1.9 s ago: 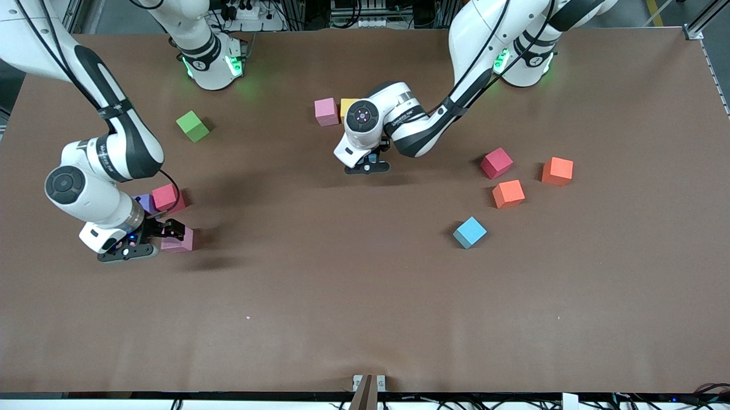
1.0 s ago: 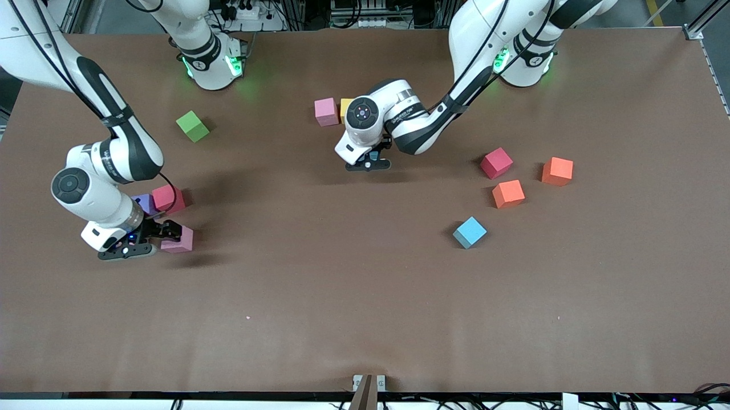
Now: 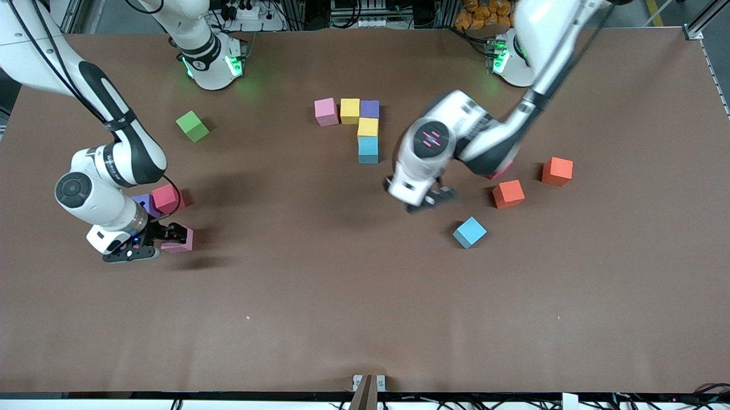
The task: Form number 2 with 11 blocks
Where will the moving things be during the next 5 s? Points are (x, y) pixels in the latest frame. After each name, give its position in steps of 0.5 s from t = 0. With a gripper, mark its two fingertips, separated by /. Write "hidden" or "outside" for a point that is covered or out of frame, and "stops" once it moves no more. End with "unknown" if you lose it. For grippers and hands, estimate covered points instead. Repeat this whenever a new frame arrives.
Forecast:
pink block: (178, 238) (178, 238) (183, 238) (217, 231) (280, 197) (312, 171) (324, 157) (337, 144) (338, 145) (340, 148) (344, 148)
robot's left gripper: (396, 189)/(425, 178) (435, 223)/(462, 206) (454, 241)/(479, 222) (457, 251)/(480, 231) (459, 248)/(482, 229) (464, 245)/(487, 225) (460, 245)/(482, 225) (459, 240)/(480, 221) (461, 237)/(474, 225) (459, 236)/(471, 224) (452, 229)/(464, 216)
robot's right gripper: (152, 245)/(183, 241) (161, 245)/(190, 241) (172, 246)/(190, 242) (205, 240)/(221, 232) (269, 208)/(282, 196) (311, 179)/(317, 164) (327, 165)/(327, 149) (341, 151)/(339, 136) (342, 152)/(341, 137) (344, 157)/(344, 142) (348, 157)/(348, 142)

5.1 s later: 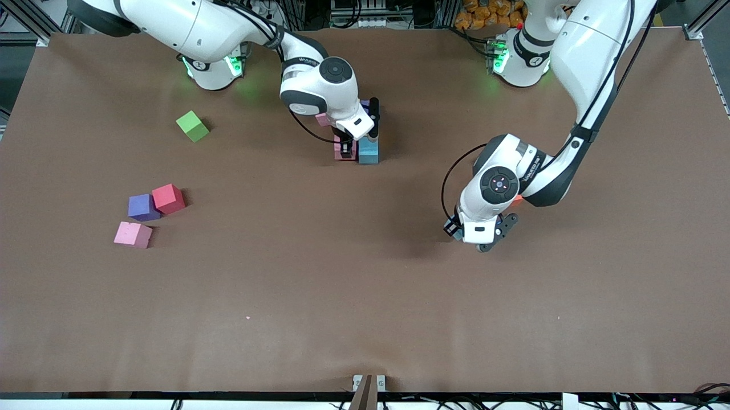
light blue block: (462, 227) (462, 227) (462, 227) (462, 227) (462, 227) (462, 227) (460, 224) (425, 195) (382, 161) (346, 130) (325, 129)
robot's left gripper: (452, 228)/(464, 216) (450, 227)/(462, 215) (450, 227)/(463, 215) (450, 227)/(463, 215) (451, 227)/(463, 215) (450, 227)/(463, 215) (450, 226)/(462, 214) (430, 211)/(442, 198) (384, 171)/(395, 157) (338, 130)/(347, 115) (317, 130)/(322, 115)
robot's right gripper: (348, 156)/(349, 141) (349, 156)/(349, 141) (348, 159)/(349, 145) (347, 164)/(349, 143) (346, 166)/(349, 141) (345, 162)/(348, 137) (343, 152)/(348, 126) (297, 163)/(312, 135) (177, 192)/(209, 167) (60, 183)/(108, 169) (74, 193)/(112, 187)

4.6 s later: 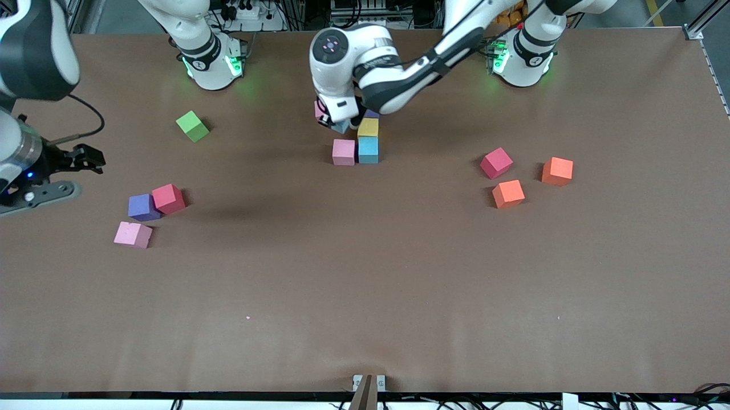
light blue block: (338, 122) (320, 131) (316, 141) (315, 145) (319, 147) stops
red block: (169, 199) (169, 199) (169, 199) (169, 199) (169, 199) (169, 199) (169, 199) (170, 200) (168, 200) (165, 200) (185, 199)
robot's left gripper: (330, 123)/(338, 107) (313, 135)/(316, 120) (309, 149)/(311, 134) (310, 150)/(311, 135) (314, 152)/(315, 138) (317, 155)/(318, 140) (319, 158)/(320, 137) (317, 158)/(318, 132) (339, 171)/(339, 142) (393, 193)/(398, 163) (439, 196)/(455, 170)
robot's right gripper: (52, 183)/(99, 170) (84, 196)/(120, 191) (124, 204)/(157, 198) (149, 207)/(179, 199) (152, 213)/(181, 202) (155, 216)/(183, 205) (151, 215)/(179, 205) (154, 213)/(178, 204) (160, 209)/(182, 201) (158, 209)/(176, 201) (156, 209)/(172, 202)

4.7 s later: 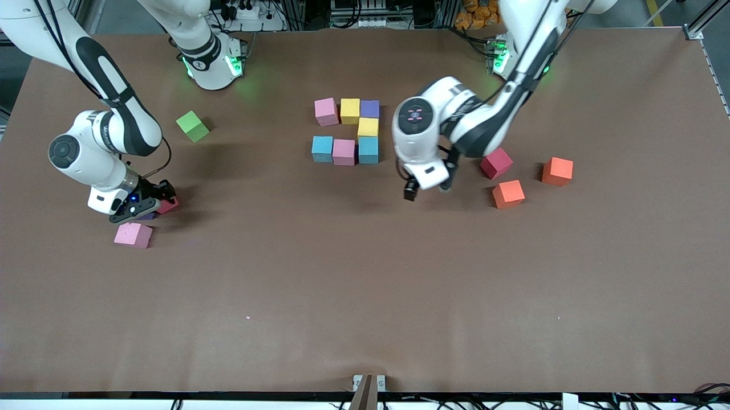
red block: (163, 200) (204, 197) (244, 194) (285, 190) (304, 184) (319, 178) (321, 175) (324, 171) (326, 169) (327, 167) hidden
orange block: (509, 194) (509, 194) (509, 194) (509, 194) (509, 194) (507, 194) (497, 195) (486, 197) (458, 193) (436, 190) (436, 190)
robot's left gripper: (414, 194)/(423, 166) (452, 199)/(472, 176) (478, 201)/(505, 184) (491, 203)/(520, 194) (498, 201)/(527, 194) (495, 202)/(524, 195) (499, 202)/(517, 198) (480, 203)/(498, 199) (434, 195)/(452, 190) (427, 194)/(444, 189) (427, 194)/(444, 189)
robot's right gripper: (155, 209)/(171, 202) (168, 211)/(185, 205) (222, 209)/(239, 206) (277, 199)/(295, 199) (303, 191)/(320, 192) (308, 182)/(326, 184) (308, 178)/(326, 180) (308, 178)/(326, 180) (310, 177)/(328, 180) (317, 175)/(335, 176) (316, 174)/(334, 175)

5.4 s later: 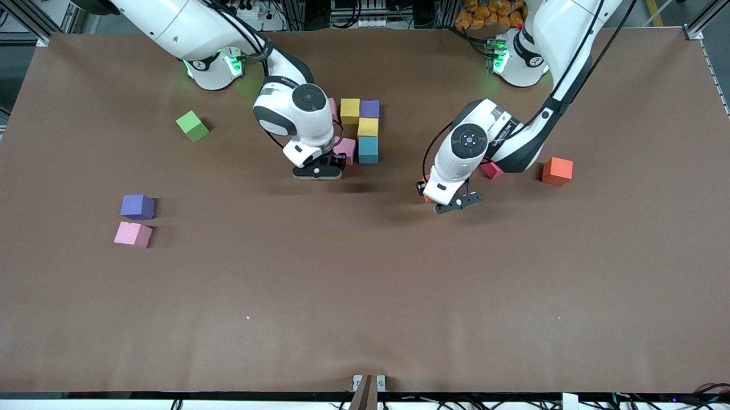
orange block: (436, 190) (436, 190) (435, 191) (428, 194) hidden hidden hidden hidden (328, 193) (325, 189) (324, 188)
robot's left gripper: (427, 194)/(444, 189) (427, 194)/(444, 189) (426, 195)/(444, 189) (408, 200)/(426, 194) (371, 198)/(389, 193) (348, 201)/(365, 195) (333, 205)/(350, 200) (322, 201)/(339, 196) (317, 196)/(334, 192) (315, 192)/(332, 188) (309, 191)/(336, 184)
robot's right gripper: (315, 174)/(332, 174) (313, 174)/(330, 174) (299, 184)/(328, 186) (279, 202)/(309, 209) (210, 210)/(240, 222) (126, 222)/(157, 231) (100, 225)/(131, 231) (111, 234)/(141, 236) (107, 236)/(137, 235) (108, 239)/(138, 238) (115, 241)/(142, 240)

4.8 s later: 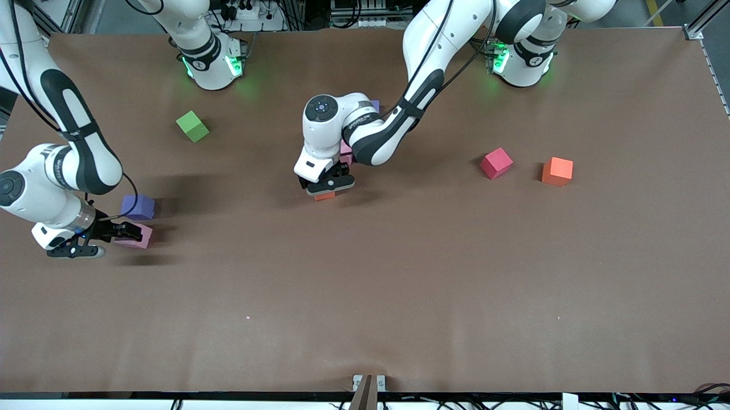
pink block: (133, 235) (142, 235) (176, 238) (240, 224) (291, 203) (325, 186) (340, 181) (349, 178) (352, 184) stops
robot's left gripper: (313, 191)/(333, 186) (304, 192)/(333, 186) (338, 207)/(367, 192) (410, 200)/(434, 181) (488, 188)/(509, 165) (511, 177)/(527, 151) (499, 172)/(515, 149) (489, 176)/(505, 155) (486, 174)/(505, 155) (490, 171)/(502, 158) (499, 177)/(511, 163)
robot's right gripper: (110, 240)/(139, 239) (126, 242)/(144, 241) (166, 247)/(184, 243) (232, 229)/(250, 232) (280, 205)/(296, 214) (314, 184)/(325, 199) (330, 176)/(336, 194) (340, 171)/(345, 189) (344, 177)/(349, 195) stops

